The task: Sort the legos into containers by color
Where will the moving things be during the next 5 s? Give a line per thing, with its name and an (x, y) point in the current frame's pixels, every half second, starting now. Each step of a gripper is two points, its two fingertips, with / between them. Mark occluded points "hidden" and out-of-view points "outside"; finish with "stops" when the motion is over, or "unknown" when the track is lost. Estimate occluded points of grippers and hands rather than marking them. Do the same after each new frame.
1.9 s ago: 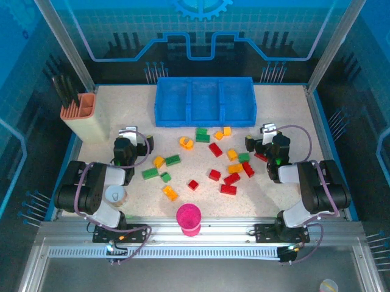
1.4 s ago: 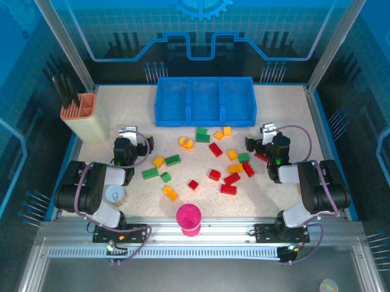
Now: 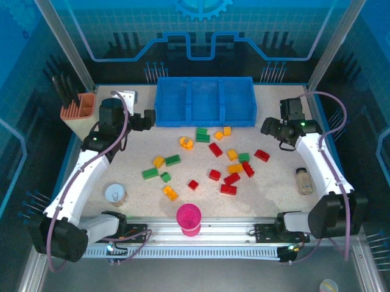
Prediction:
long red lego brick: (262, 156) (262, 156) (262, 156) (262, 156) hidden hidden hidden hidden (241, 112) hidden hidden
robot's left gripper: (127, 109)/(151, 111) (136, 116)/(158, 121) (138, 122)/(159, 127) (140, 122)/(161, 128) (142, 124)/(162, 129) (141, 123)/(162, 129) (142, 122)/(162, 128) (142, 123)/(162, 128) (141, 123)/(162, 128) (141, 121)/(161, 127) (144, 121)/(164, 125)
robot's right gripper: (267, 128)/(286, 136) (253, 144)/(269, 136) (253, 152)/(262, 134) (253, 157)/(260, 142) (258, 158)/(263, 146) (261, 150)/(263, 146) (243, 110)/(247, 105) (234, 109)/(238, 105) (232, 110)/(240, 101) (230, 141)/(241, 136) (229, 158)/(240, 154)

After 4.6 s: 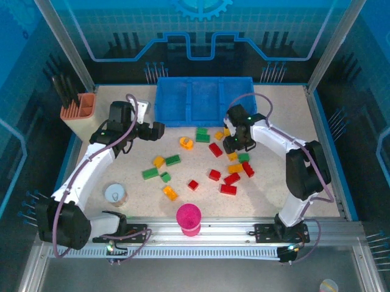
small yellow lego brick: (232, 155) hidden hidden hidden hidden (203, 115) stops
robot's right gripper: (229, 149)/(240, 145) (229, 157)/(240, 154) (230, 157)/(235, 154) (218, 119)/(223, 117) (200, 106)/(205, 103) (198, 112)/(204, 109) (209, 119)/(219, 113) (243, 169)/(256, 166) (244, 175)/(256, 172) (248, 172)/(253, 171) (244, 111)/(249, 110)

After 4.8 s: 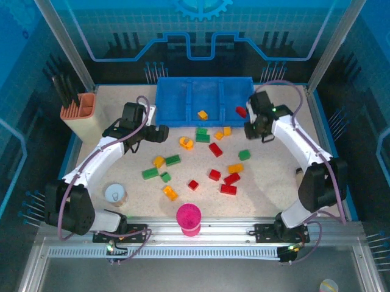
robot's right gripper: (250, 135)/(255, 134) (238, 106)/(243, 105) (235, 107)/(243, 105) (237, 116)/(247, 114) (240, 161)/(252, 161) (230, 161)/(248, 162) (226, 168)/(245, 166) (227, 169)/(241, 166) (230, 170)/(242, 167) (214, 115)/(226, 111) (200, 106)/(211, 101)

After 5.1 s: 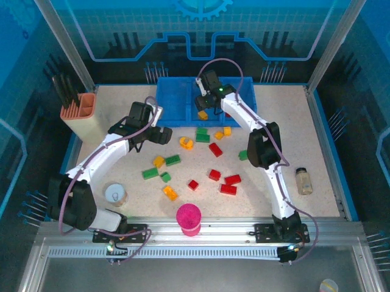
long red lego brick: (216, 150) (216, 150) (216, 150) (216, 150) (219, 147) (229, 141) (238, 136) hidden hidden hidden hidden
robot's left gripper: (147, 126)/(167, 133) (144, 123)/(165, 130) (142, 121)/(164, 128) (142, 121)/(163, 128) (142, 121)/(163, 128) (142, 121)/(163, 128) (140, 121)/(162, 128) (141, 123)/(163, 130) (140, 125)/(162, 132) (141, 125)/(162, 132) (141, 122)/(163, 129)
robot's right gripper: (200, 105)/(211, 100) (197, 105)/(209, 100) (199, 102)/(212, 97) (209, 133)/(221, 126) (210, 149)/(222, 143) (213, 151)/(219, 148) (233, 136)/(238, 134) (234, 99)/(239, 98) (229, 96)/(235, 95) (233, 94)/(241, 93) (231, 97)/(242, 95)

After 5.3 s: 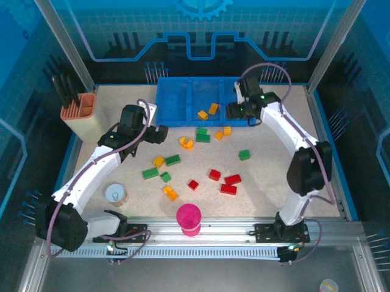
long red lego brick: (233, 180) (233, 180) (233, 180) (233, 180) (233, 180) (235, 155) (235, 114) (233, 105) (233, 100) stops
robot's right gripper: (230, 114)/(243, 112) (236, 168)/(250, 173) (238, 172)/(246, 185) (234, 173)/(240, 186) (234, 178)/(238, 186) (237, 157)/(242, 161) (236, 97)/(241, 98) (229, 95)/(234, 95) (229, 95)/(239, 95) (232, 87)/(246, 86) (224, 164)/(229, 146)

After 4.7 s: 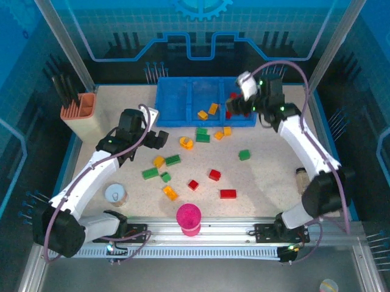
long red lego brick: (228, 194) (228, 194) (228, 194) (228, 195) (229, 196) hidden hidden hidden hidden hidden (239, 105)
robot's right gripper: (228, 103)/(241, 94) (224, 187)/(225, 167) (229, 200)/(227, 182) (228, 202)/(227, 185) (229, 201)/(229, 194) (235, 148)/(238, 143) (236, 115)/(241, 112) (239, 101)/(244, 100) (235, 96)/(244, 94) (233, 101)/(239, 97) (213, 150)/(217, 144)

